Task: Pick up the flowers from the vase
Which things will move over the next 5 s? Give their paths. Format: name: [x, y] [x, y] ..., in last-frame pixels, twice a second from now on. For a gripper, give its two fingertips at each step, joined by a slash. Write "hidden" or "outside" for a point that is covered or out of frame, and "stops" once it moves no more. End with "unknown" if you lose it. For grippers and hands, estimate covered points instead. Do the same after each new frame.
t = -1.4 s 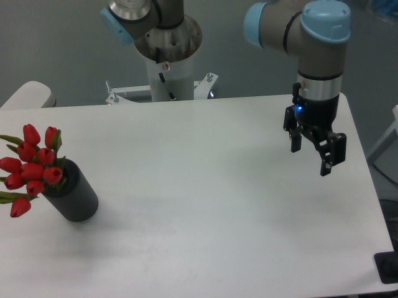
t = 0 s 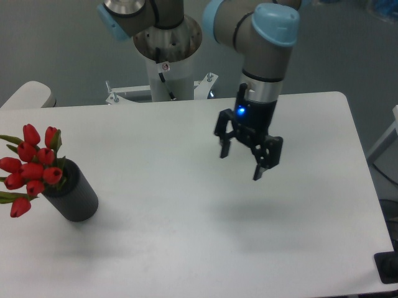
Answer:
red tulip bouquet: [32, 169] [32, 169] [32, 169] [32, 169] [32, 169] [31, 169] [29, 167] [26, 166] [19, 159] [19, 163] [19, 164]
dark gray cylindrical vase: [70, 190] [70, 190] [70, 190] [70, 190] [70, 190] [70, 190] [69, 190] [68, 191] [66, 192] [64, 187] [64, 182]
gripper: [255, 177]/[225, 156] [209, 175]/[173, 154] [159, 162]/[126, 139] [113, 166]/[86, 139] [92, 173]/[68, 144] [71, 180]/[49, 148] [60, 183]/[40, 150] [54, 182]/[35, 150] [48, 182]/[35, 160] [44, 180]/[35, 165] [42, 180]/[33, 164]

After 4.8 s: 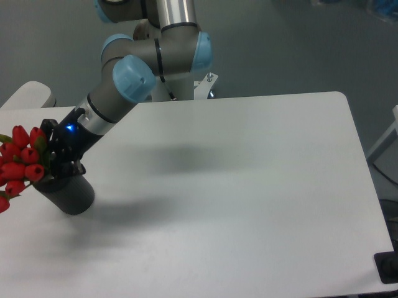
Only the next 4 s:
red tulip bouquet: [19, 165] [18, 159] [17, 143] [20, 125] [36, 114] [116, 137] [184, 162] [218, 175] [248, 186]
gripper: [42, 181]/[33, 165] [41, 177]/[32, 161] [30, 160]/[20, 146] [29, 141]/[20, 128] [35, 129]/[24, 116] [112, 151]/[100, 140] [213, 187]/[201, 178] [240, 199]/[228, 191] [249, 200]/[236, 192]

